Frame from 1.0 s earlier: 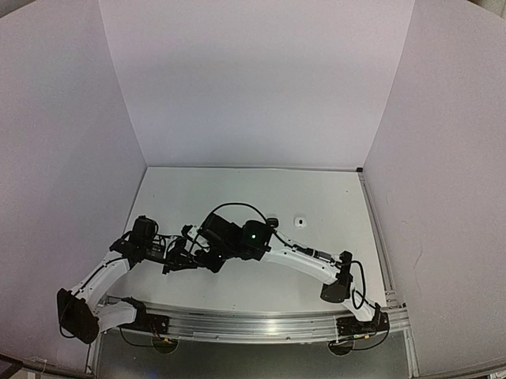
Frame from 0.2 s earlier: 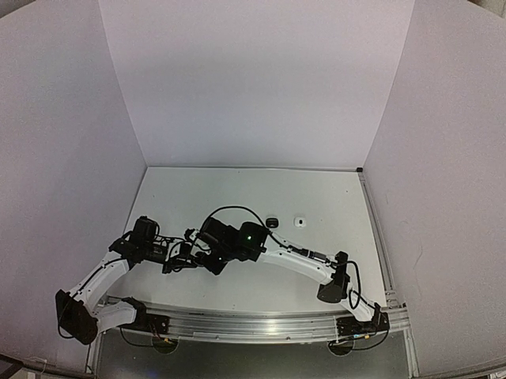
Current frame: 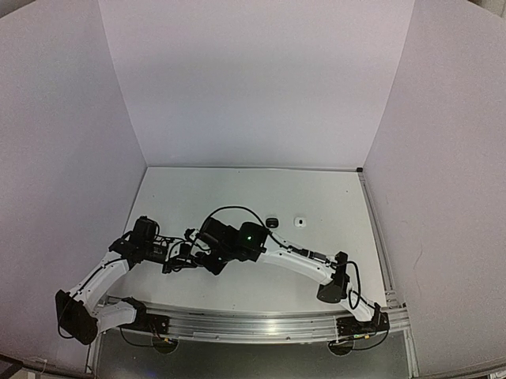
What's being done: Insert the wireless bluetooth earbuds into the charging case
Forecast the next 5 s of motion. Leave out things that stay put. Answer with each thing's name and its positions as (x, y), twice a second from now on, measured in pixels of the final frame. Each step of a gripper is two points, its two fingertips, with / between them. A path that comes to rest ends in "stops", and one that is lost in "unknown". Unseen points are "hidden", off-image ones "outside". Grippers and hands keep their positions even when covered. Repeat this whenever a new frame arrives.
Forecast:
black earbud charging case: (202, 258) (202, 258) (203, 258) (203, 259) (202, 259) (202, 256) (201, 255) (203, 253) (204, 253) (201, 242) (202, 223)
left gripper: (202, 265)/(199, 258) (202, 265)/(200, 258) (203, 266)/(200, 259) (203, 266)/(200, 259) (202, 267)/(200, 259) (202, 265)/(200, 257) (202, 263)/(200, 256) (203, 261)/(201, 253) (203, 260)/(200, 252) (202, 249)/(199, 242) (203, 232)/(201, 225)
right gripper: (198, 260)/(201, 257) (198, 260)/(201, 257) (199, 260)/(202, 257) (200, 260)/(202, 257) (198, 260)/(201, 257) (197, 257)/(199, 255) (195, 255)/(198, 253) (191, 250)/(193, 248) (198, 236)/(200, 234) (203, 240)/(204, 237) (205, 220)/(207, 217)

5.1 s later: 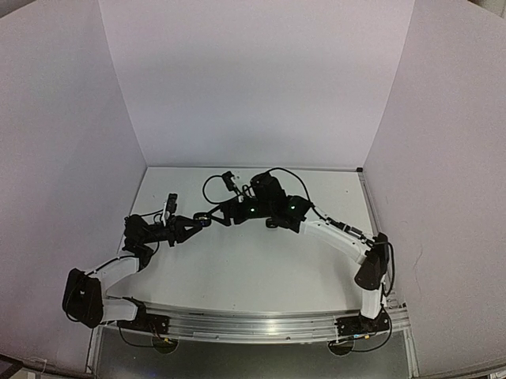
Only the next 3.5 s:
black earbud charging case: (202, 220) (203, 219) (209, 218) (237, 220) (243, 223) stops
left gripper: (203, 228)/(202, 222) (204, 228)/(202, 221) (201, 224)/(197, 218) (194, 217)/(177, 211) (194, 222)/(176, 216) (194, 223)/(176, 216) (192, 222)/(175, 217) (172, 218)/(164, 220)
right gripper: (206, 216)/(207, 213) (203, 223)/(205, 215) (209, 220)/(211, 214) (238, 222)/(238, 216) (244, 225)/(244, 218) (243, 226)/(242, 219) (247, 221)/(240, 216) (291, 194)/(285, 185)

